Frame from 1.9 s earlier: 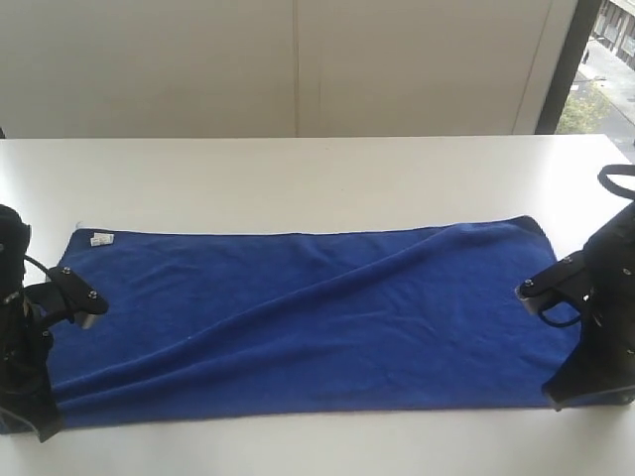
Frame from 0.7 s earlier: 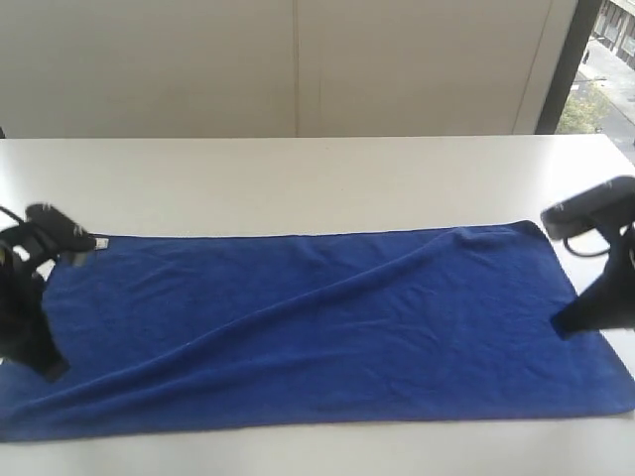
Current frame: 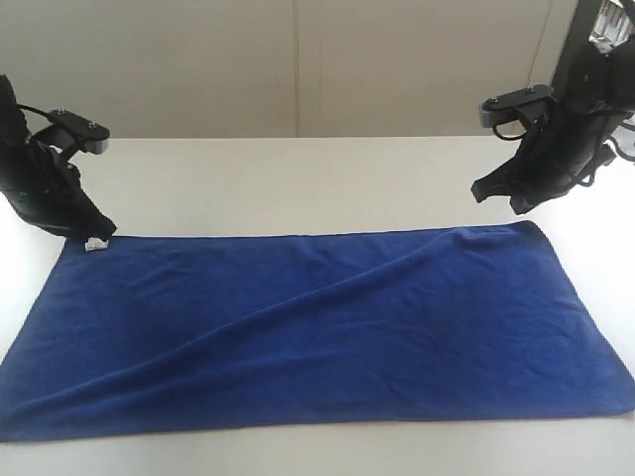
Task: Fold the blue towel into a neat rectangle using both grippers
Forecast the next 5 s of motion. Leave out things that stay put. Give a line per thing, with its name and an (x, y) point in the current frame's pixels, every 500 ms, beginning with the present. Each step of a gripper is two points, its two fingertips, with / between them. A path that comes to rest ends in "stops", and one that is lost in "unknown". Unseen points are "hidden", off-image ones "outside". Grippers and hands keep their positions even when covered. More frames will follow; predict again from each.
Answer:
blue towel: (314, 333) (314, 333) (314, 333) (314, 327) (315, 323) (314, 321) (314, 321) (315, 321) (325, 322) (334, 323) (340, 323)
robot's left gripper: (90, 237)/(93, 238) (114, 254)/(117, 255) (114, 253)/(117, 254) (111, 249)/(114, 250) (110, 247)/(112, 248) (101, 212)/(104, 213) (74, 247)/(77, 248) (49, 217)/(52, 218) stops
robot's right gripper: (519, 212)/(519, 212) (514, 224)/(514, 224) (521, 231)/(521, 231) (536, 235)/(536, 235) (548, 230)/(548, 230) (560, 187)/(560, 187) (548, 251)/(548, 251) (552, 306)/(552, 306) (567, 315)/(568, 315) (614, 327)/(615, 327) (601, 282)/(601, 282)

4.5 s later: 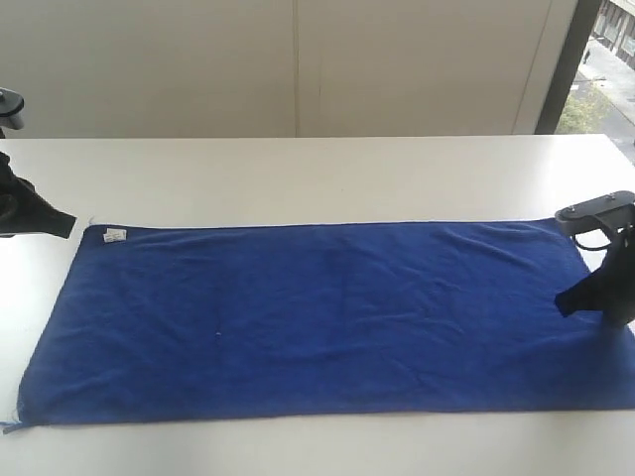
blue towel: (334, 323) (340, 323) (345, 323) (350, 323) (359, 324) (367, 324) (369, 324) (368, 324) (363, 324) (349, 324) (311, 324)
robot's right gripper: (614, 327)/(615, 327) (601, 282)/(601, 282) (563, 302)/(563, 302) (592, 307)/(592, 307) (613, 307)/(613, 307) outside (616, 300)/outside (616, 305)/(625, 305) (608, 289)/(609, 288) (540, 271)/(541, 270) (457, 239)/(458, 239)

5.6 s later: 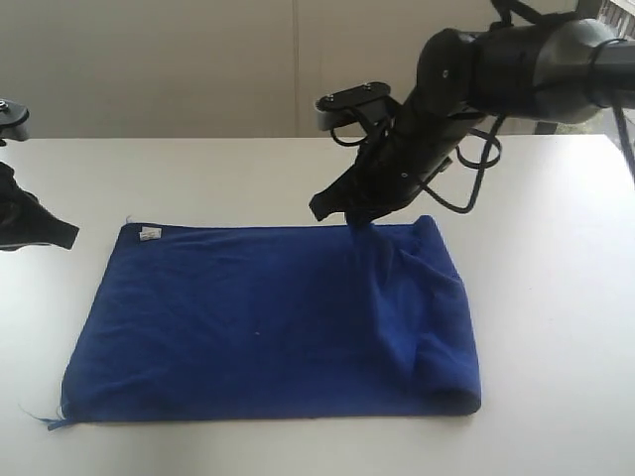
blue towel: (272, 323) (252, 323) (227, 324) (226, 325) (226, 325) (226, 325) (260, 323) (317, 319) (374, 314) (439, 310) (464, 308)
robot's left gripper: (53, 232)/(56, 232) (53, 233)/(56, 233) (53, 232)/(56, 232) (50, 207)/(54, 208) (50, 206)/(53, 206) (49, 212)/(53, 212) (50, 214)/(54, 215) stops
robot's right gripper: (351, 219)/(352, 219) (254, 216)/(255, 216) (151, 215)/(152, 215) (128, 245)/(130, 244) (97, 285)/(146, 262) (281, 233)/(295, 224) (323, 281)/(323, 281) (353, 293)/(353, 293) (474, 303)/(474, 302) (551, 296)/(551, 295) (540, 258)/(540, 258)

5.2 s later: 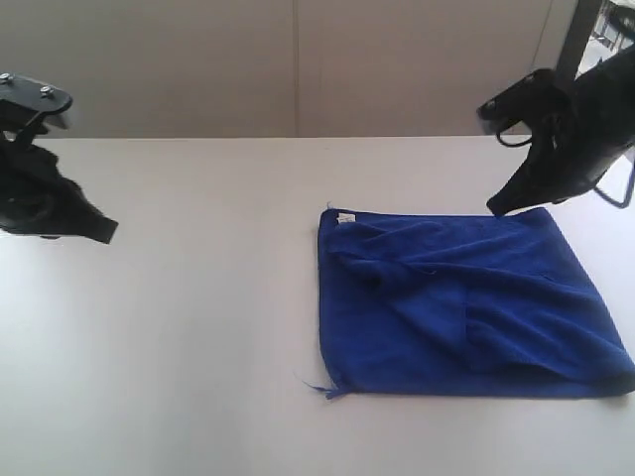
blue towel: (464, 308) (464, 308) (464, 308) (464, 308) (461, 311) (446, 325) (435, 336) stops
robot's left gripper: (95, 222)/(98, 223) (257, 266)/(260, 268) (258, 264)/(260, 266) (258, 264)/(260, 266) (253, 275)/(255, 277) (254, 267)/(257, 268) (257, 265)/(260, 267) (324, 256)/(327, 258) (405, 281)/(406, 284) (393, 275)/(400, 315) (393, 299)/(396, 320)
robot's right gripper: (541, 198)/(542, 198) (446, 292)/(446, 292) (374, 352)/(374, 352) (350, 368)/(350, 368) (353, 356)/(353, 356) (344, 375)/(344, 375) (321, 350)/(321, 350) (487, 245)/(487, 245) (477, 263)/(477, 263) (471, 280)/(471, 280) (469, 285)/(469, 285)

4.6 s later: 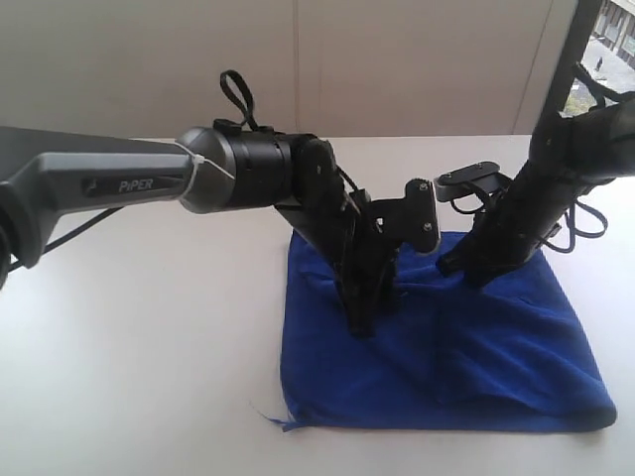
robot's left gripper: (393, 278)/(400, 318) (393, 300)/(396, 315) (373, 307)/(373, 320) (332, 319)/(329, 332) (317, 312)/(304, 369) (364, 272)/(354, 333) (392, 270)/(385, 330) (386, 289)/(379, 336) (376, 300)/(372, 329) (378, 288)/(375, 312) (382, 274)/(374, 323)
robot's right gripper: (470, 286)/(470, 286) (469, 284)/(469, 284) (469, 283)/(469, 283) (469, 283)/(469, 283) (468, 283)/(469, 283) (482, 219)/(482, 219) (485, 250)/(485, 250) (484, 248)/(484, 248) (483, 250)/(483, 250) (481, 258)/(481, 258) (481, 258)/(481, 258)

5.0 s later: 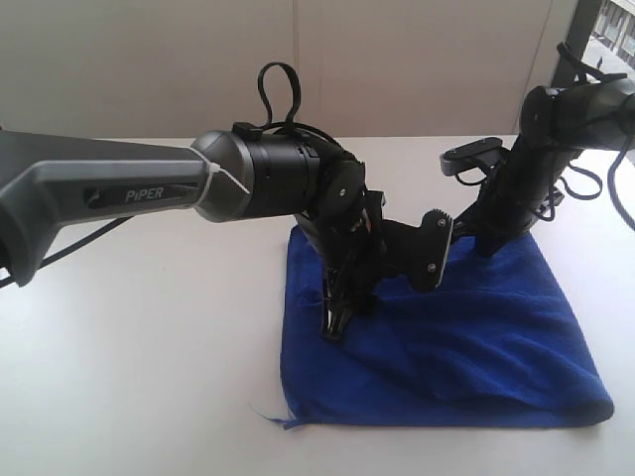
robot's left gripper: (382, 274)/(374, 323) (386, 278)/(380, 326) (385, 292)/(381, 324) (375, 315)/(374, 319) (333, 340)/(332, 345) (317, 396)/(315, 400) (305, 424)/(303, 429) (292, 370)/(279, 420) (408, 358)/(410, 392) (431, 401)/(431, 405) (437, 399)/(437, 405)

